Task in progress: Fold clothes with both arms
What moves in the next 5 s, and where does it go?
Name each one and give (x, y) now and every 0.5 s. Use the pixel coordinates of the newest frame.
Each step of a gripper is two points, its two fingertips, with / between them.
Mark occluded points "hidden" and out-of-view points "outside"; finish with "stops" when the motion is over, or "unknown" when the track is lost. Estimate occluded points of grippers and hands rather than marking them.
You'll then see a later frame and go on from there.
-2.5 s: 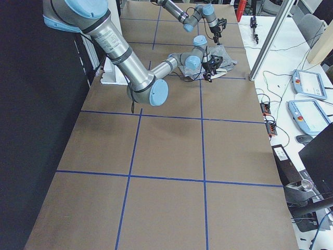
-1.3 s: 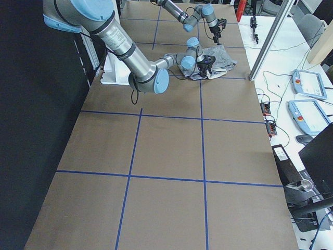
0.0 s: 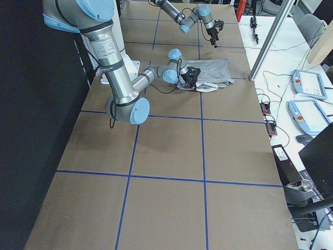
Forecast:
robot's left gripper: (217, 42)/(215, 49) (216, 44)/(214, 50) (213, 46)/(211, 52) (198, 49)/(197, 53) (177, 57)/(178, 59) (171, 63)/(172, 64) (171, 63)/(172, 64) (170, 63)/(171, 65) (170, 64)/(171, 65) (167, 66)/(168, 66) (168, 65)/(168, 65)
robot's right gripper: (196, 89)/(196, 89) (190, 92)/(189, 94) (186, 90)/(182, 98) (178, 83)/(174, 93) (175, 78)/(171, 89) stops

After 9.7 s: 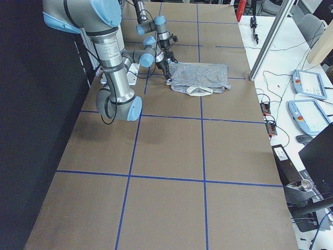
robot's right gripper: (171, 77)/(171, 82) (171, 78)/(172, 81) (171, 79)/(172, 82) (170, 79)/(171, 82) (170, 81)/(171, 83) (173, 81)/(173, 81) (172, 89)/(172, 89) (169, 91)/(169, 91) (170, 79)/(170, 86) (176, 74)/(173, 82) (177, 80)/(172, 87)

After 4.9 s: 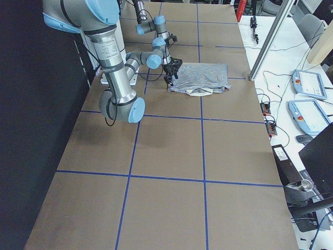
striped shirt with white collar: (198, 78) (198, 78) (198, 78) (198, 78) (198, 78) (198, 78) (197, 78) (188, 75) (184, 75) (181, 76) (180, 76)
robot's left gripper: (169, 65)/(169, 65) (169, 65)/(169, 65) (169, 65)/(169, 65) (169, 65)/(169, 65) (168, 65)/(169, 65) (168, 65)/(168, 65) (168, 64)/(168, 64) (162, 51)/(162, 51) (158, 38)/(158, 38) (171, 45)/(171, 45) (185, 52)/(185, 52)
robot's right gripper: (177, 79)/(172, 86) (176, 83)/(172, 89) (175, 85)/(171, 90) (174, 85)/(171, 91) (173, 87)/(171, 90) (172, 89)/(172, 89) (173, 87)/(173, 88) (168, 73)/(168, 74) (160, 66)/(160, 67) (174, 70)/(174, 70) (190, 77)/(190, 77)

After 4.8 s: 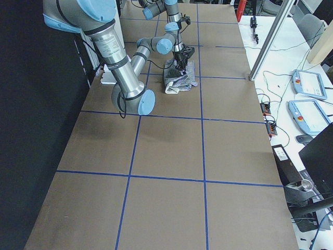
robot's left gripper: (180, 49)/(180, 49) (191, 56)/(191, 56) (194, 60)/(194, 60) (198, 51)/(197, 55) (200, 44)/(198, 49) (199, 44)/(197, 49) (199, 44)/(198, 49) (199, 44)/(197, 49) (199, 36)/(196, 41) (207, 11)/(202, 17) (199, 0)/(195, 6)
robot's right gripper: (185, 74)/(184, 74) (193, 81)/(193, 81) (194, 83)/(193, 83) (196, 76)/(193, 81) (189, 71)/(187, 79) (186, 77)/(185, 83) (197, 84)/(197, 90) (208, 87)/(208, 94) (214, 88)/(214, 97) (211, 110)/(216, 121) (188, 149)/(191, 164)

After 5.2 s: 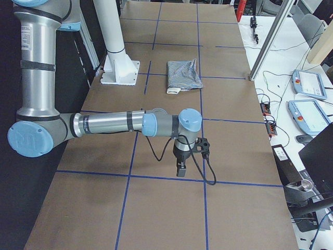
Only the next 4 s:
robot's left gripper: outside/(193, 3) outside/(184, 2) outside/(181, 2) outside/(182, 2) outside/(183, 1) stops
robot's right gripper: (178, 158)/(179, 175) (163, 166)/(163, 184) stops

